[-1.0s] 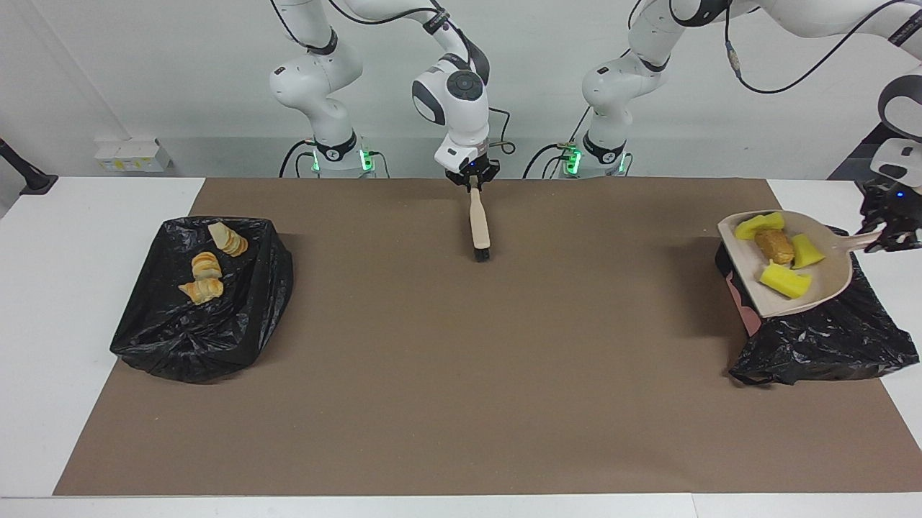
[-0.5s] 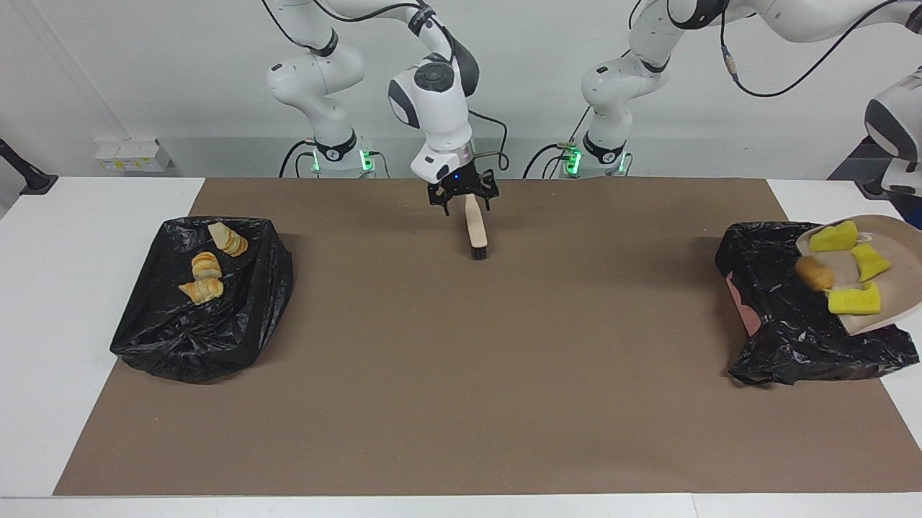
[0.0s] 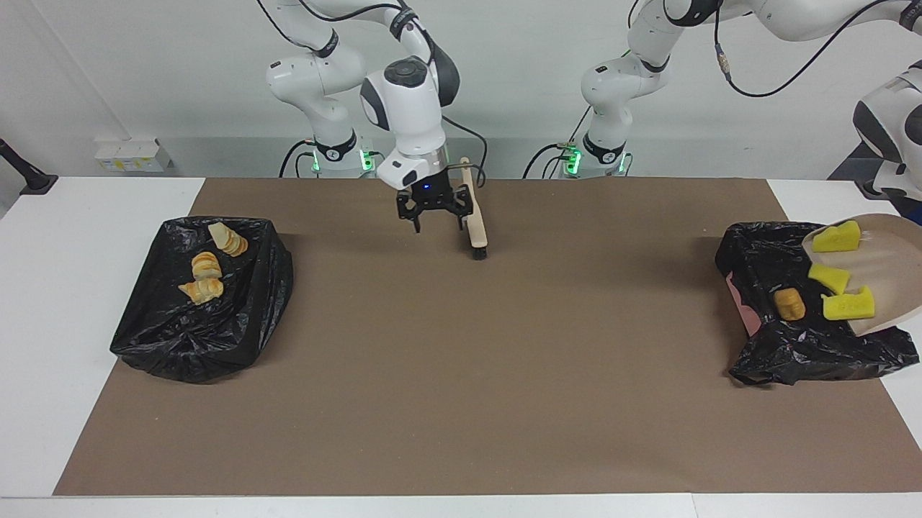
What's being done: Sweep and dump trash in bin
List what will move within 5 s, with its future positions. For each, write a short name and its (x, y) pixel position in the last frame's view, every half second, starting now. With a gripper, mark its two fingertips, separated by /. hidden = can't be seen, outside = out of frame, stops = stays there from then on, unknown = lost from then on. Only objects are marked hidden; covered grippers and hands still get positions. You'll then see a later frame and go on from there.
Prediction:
beige dustpan: (876, 270) (888, 259) (878, 259) (840, 276) (781, 296) (675, 320) (574, 329) (529, 329) (518, 336) stops
yellow sponge piece: (837, 236) (794, 246) (774, 250) stops
yellow sponge piece: (830, 276) (823, 290) (820, 296) (820, 296) hidden (820, 296) stops
robot's left gripper: outside outside outside (884, 228)/(901, 237) (768, 248)/(785, 255) (640, 260)/(655, 263) (545, 271)/(559, 272) (506, 275)/(519, 275) (492, 288)/(520, 285) (547, 292)/(587, 289) (639, 282)/(683, 283)
robot's right gripper: (372, 247)/(415, 246) (264, 248)/(313, 247) (201, 206)/(254, 207) (197, 164)/(250, 165) (203, 166)/(256, 166) stops

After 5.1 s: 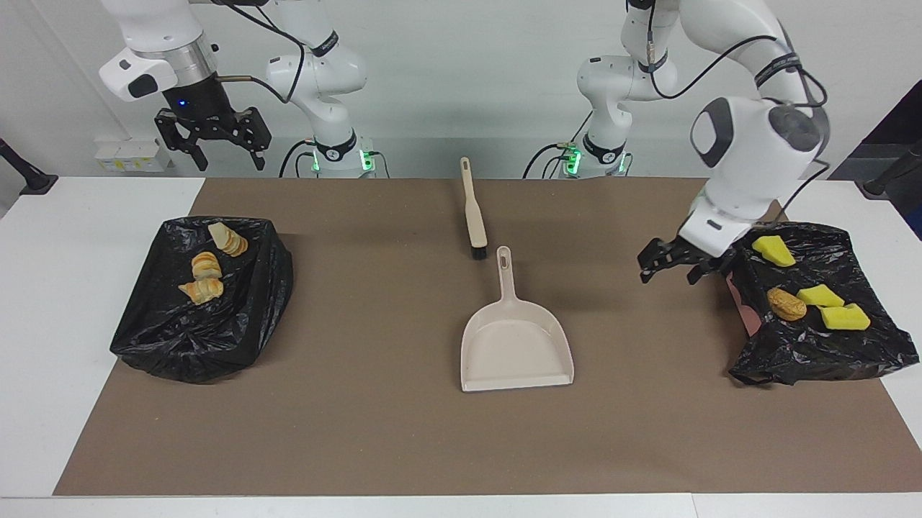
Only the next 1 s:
robot's left gripper: (660, 273)/(703, 274) (702, 218)/(751, 219) (705, 207)/(755, 209)

